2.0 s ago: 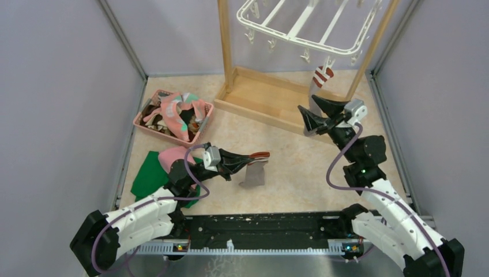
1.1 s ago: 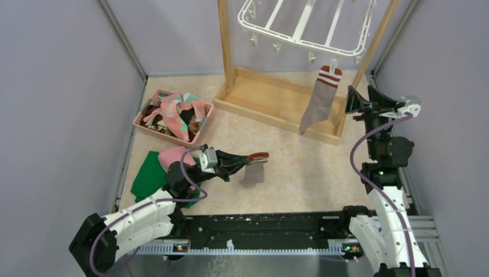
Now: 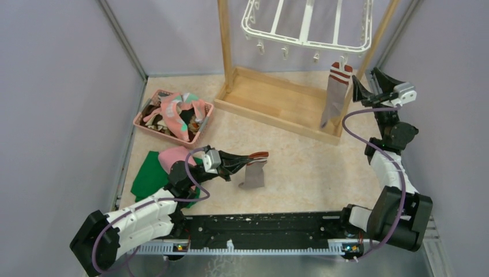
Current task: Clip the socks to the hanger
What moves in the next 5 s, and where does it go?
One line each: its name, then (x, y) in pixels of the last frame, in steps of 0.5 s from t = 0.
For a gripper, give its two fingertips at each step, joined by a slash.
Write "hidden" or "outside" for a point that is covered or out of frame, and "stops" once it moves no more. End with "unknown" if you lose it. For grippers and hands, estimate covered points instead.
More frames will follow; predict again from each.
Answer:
grey sock with red-striped cuff: (254, 171) (254, 171) (254, 171) (254, 172) (254, 172) (254, 172) (254, 172) (255, 173) (264, 166) (284, 143) (304, 121)
grey sock with red-striped cuff: (336, 93) (332, 82) (333, 95) (333, 91) (328, 96) (327, 92) (328, 92) (324, 90) (321, 91) (321, 91) (323, 95)
robot's left gripper: (253, 158)/(253, 158) (253, 157)/(253, 157) (253, 157)/(253, 157) (253, 157)/(253, 157) (253, 158)/(253, 158) (253, 158)/(253, 158) (254, 158)/(254, 158) (254, 161)/(254, 161) (257, 159)/(257, 159) (286, 127)/(286, 127) (315, 100)/(315, 100)
robot's right gripper: (355, 74)/(375, 67) (353, 63)/(372, 56) (350, 57)/(369, 51) (349, 51)/(366, 46) (348, 47)/(369, 41) (349, 47)/(362, 43) (350, 49)/(355, 48) (350, 47)/(354, 47) (345, 54)/(348, 56) stops

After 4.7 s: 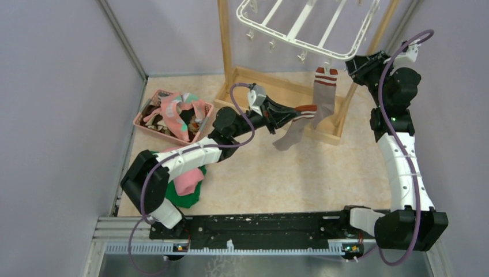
grey sock with red-striped cuff: (295, 128) (313, 115) (322, 107) (325, 103) stops
robot's left gripper: (300, 111)/(300, 111) (323, 96)/(323, 96) (331, 84)/(331, 84) (336, 79)/(336, 79) (340, 77)/(340, 77) (337, 74)/(337, 74) (340, 79)/(340, 79) (342, 75)/(342, 75) (342, 72)/(342, 72) (341, 76)/(341, 76) (339, 78)/(339, 78)

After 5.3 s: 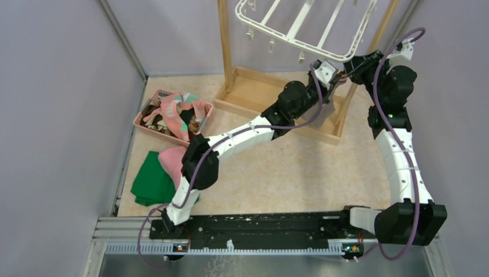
grey sock with red-striped cuff: (326, 100) (327, 100) (327, 99) (327, 98) (328, 97) (331, 94) (337, 91) (338, 89) stops
robot's left gripper: (340, 76)/(340, 76) (341, 73)/(341, 73) (341, 73)/(341, 73) (342, 70)/(342, 70) (343, 68)/(343, 68) (330, 73)/(340, 80) (301, 99)/(315, 123) (253, 146)/(265, 163) (237, 135)/(252, 148) (232, 135)/(248, 145) (228, 133)/(245, 143)
robot's right gripper: (343, 57)/(346, 58) (343, 57)/(346, 58) (343, 57)/(346, 58) (341, 56)/(347, 59) (339, 54)/(354, 62) (341, 66)/(360, 72) (336, 95)/(357, 97) (320, 123)/(338, 119) (308, 127)/(325, 123) (305, 123)/(321, 122) (311, 115)/(324, 118)

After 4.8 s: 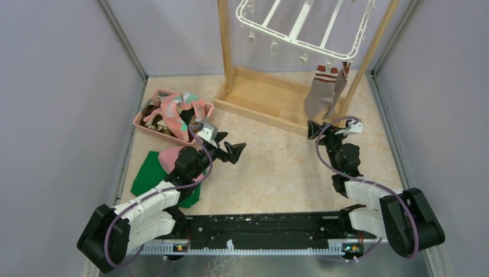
pink sock with mint patches: (173, 115) (173, 115) (173, 115) (173, 115) (173, 115) (173, 115) (175, 111) (206, 119) (241, 138) (255, 155) (256, 156)
robot's left gripper: (228, 133)/(245, 143) (227, 132)/(244, 142) (222, 132)/(239, 140) (208, 115)/(226, 117) (178, 119)/(194, 117) (168, 108)/(177, 106) (168, 103)/(168, 103) (194, 101)/(194, 101) (235, 129)/(235, 129) (251, 138)/(251, 138) (255, 141)/(255, 141)
robot's right gripper: (309, 120)/(323, 122) (318, 105)/(328, 108) (329, 100)/(340, 104) (300, 121)/(315, 117) (291, 130)/(304, 125) (289, 131)/(302, 125) (289, 131)/(302, 126) (281, 137)/(292, 128) (259, 164)/(266, 143) (258, 158)/(265, 139) (258, 150)/(260, 145)

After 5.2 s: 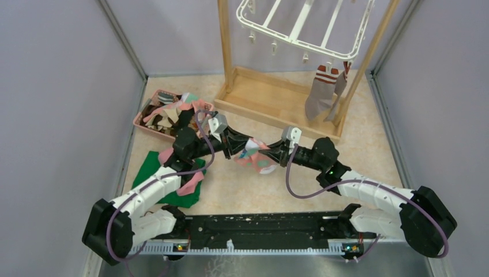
pink sock with mint patches: (256, 156) (263, 148) (265, 145) (264, 145) (260, 146) (255, 154) (257, 167) (261, 176) (262, 179) (266, 179) (268, 179)
robot's left gripper: (253, 138)/(254, 140) (229, 134)/(238, 140) (237, 150)/(237, 141) (249, 146)/(249, 135) (248, 136)/(248, 136) (243, 139)/(243, 139) (250, 158)/(250, 158) (253, 168)/(253, 168) (253, 165)/(253, 165) (250, 154)/(252, 166) (257, 155)/(258, 166)
robot's right gripper: (259, 149)/(259, 148) (267, 143)/(268, 142) (271, 141)/(272, 140) (268, 144)/(269, 142) (268, 148)/(268, 146) (268, 162)/(277, 143) (265, 162)/(272, 141) (257, 162)/(260, 145) (258, 156)/(258, 154) (267, 155)/(268, 154) (269, 155)/(269, 153)

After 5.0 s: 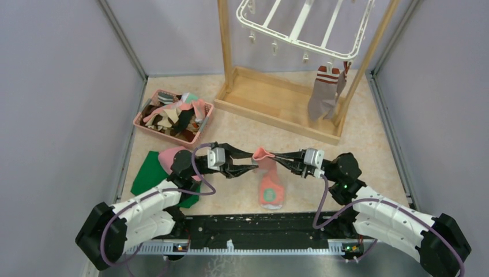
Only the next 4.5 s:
pink sock with mint patches: (268, 179) (268, 179) (268, 178) (271, 176) (278, 172) (285, 168) stops
robot's left gripper: (257, 156)/(258, 165) (260, 157)/(260, 157) (260, 157)/(260, 157) (259, 150)/(261, 158) (246, 113)/(252, 132) (283, 92)/(284, 110) (293, 63)/(296, 80) (301, 54)/(302, 69) (302, 46)/(302, 62) (307, 50)/(307, 66)
robot's right gripper: (269, 155)/(269, 153) (269, 154)/(269, 153) (268, 157)/(272, 146) (270, 152)/(271, 151) (291, 140)/(292, 139) (302, 140)/(303, 140) stops

